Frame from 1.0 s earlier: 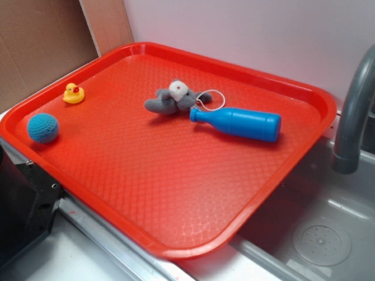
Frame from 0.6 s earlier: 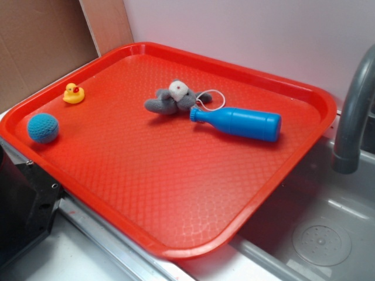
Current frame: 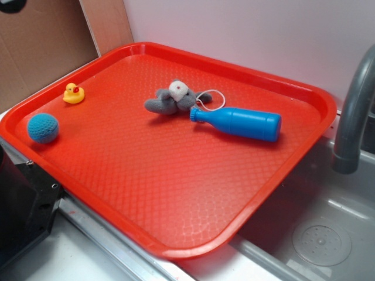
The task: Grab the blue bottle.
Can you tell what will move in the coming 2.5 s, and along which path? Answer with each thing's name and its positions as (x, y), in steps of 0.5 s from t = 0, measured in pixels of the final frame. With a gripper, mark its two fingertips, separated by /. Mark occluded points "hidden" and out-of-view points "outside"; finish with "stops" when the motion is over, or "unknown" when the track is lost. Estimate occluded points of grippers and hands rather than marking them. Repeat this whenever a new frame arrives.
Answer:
robot's right gripper: outside/(21, 5) (69, 8)/(87, 33) (215, 65)/(239, 97) (247, 102)/(267, 138) (246, 118)/(259, 147) (239, 118)/(250, 145)

